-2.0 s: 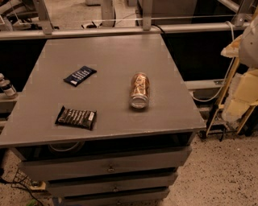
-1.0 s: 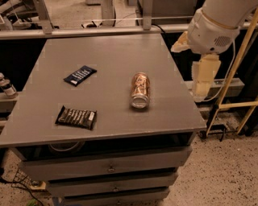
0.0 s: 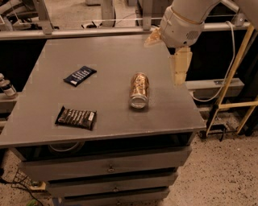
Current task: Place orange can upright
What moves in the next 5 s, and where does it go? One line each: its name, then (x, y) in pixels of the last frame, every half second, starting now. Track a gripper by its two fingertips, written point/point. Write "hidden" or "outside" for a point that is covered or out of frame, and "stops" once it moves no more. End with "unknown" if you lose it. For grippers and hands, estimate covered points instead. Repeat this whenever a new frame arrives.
orange can: (139, 91) (139, 91) (139, 91) (139, 91) (139, 91) (139, 91) (139, 91) (141, 94) (143, 98) (143, 101) (145, 107)
robot gripper: (145, 45)/(177, 87) (131, 46)/(170, 83) (117, 54)/(164, 82) (116, 62)/(166, 83) (118, 66)/(168, 83) (122, 70)/(173, 85) (125, 77)/(177, 89) (129, 87)/(171, 96) (135, 91)/(164, 97) (139, 92)/(160, 95) (141, 96)/(156, 95)

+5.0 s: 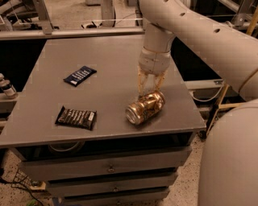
orange can: (145, 107) (145, 107) (145, 107) (144, 107) (144, 107) (144, 107) (144, 107) (144, 107) (144, 107) (145, 115) (144, 115)
robot gripper: (141, 96)/(156, 95) (133, 88)/(158, 90) (126, 79)/(160, 85) (118, 70)/(163, 78) (112, 56)/(166, 68) (128, 59)/(181, 76) (144, 63)/(197, 82) (145, 77)/(201, 102) (136, 95)/(194, 121) (129, 109)/(175, 131) (128, 114)/(158, 129)

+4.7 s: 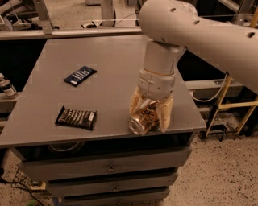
orange can: (147, 117) (142, 114) (136, 104) (131, 95) (131, 92) (134, 82) (138, 73) (140, 66) (139, 64) (143, 64) (146, 65)
robot gripper: (131, 115)/(164, 132) (127, 113)/(155, 127) (120, 104)/(146, 116) (114, 95)/(140, 107) (115, 92)/(141, 104) (119, 85)/(144, 91) (123, 78)/(147, 80) (126, 72)/(149, 73) (126, 70)/(148, 71) (129, 70)/(150, 69) (133, 70)/(153, 67)

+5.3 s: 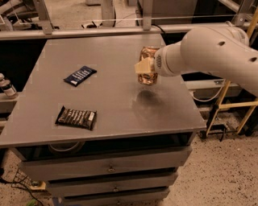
orange can: (148, 66) (148, 69) (148, 72) (147, 74) (148, 74) (149, 75) (149, 75) (149, 75) (150, 75) (151, 75) (152, 76)
robot gripper: (135, 70)/(154, 65) (135, 74)/(154, 68) (135, 78)/(154, 71) (134, 80)/(153, 73) (134, 80)/(154, 74) (135, 81)/(155, 74) (135, 81)/(155, 74) (136, 81)/(155, 74) (136, 81)/(156, 74) (131, 83)/(161, 73) (126, 84)/(166, 70)

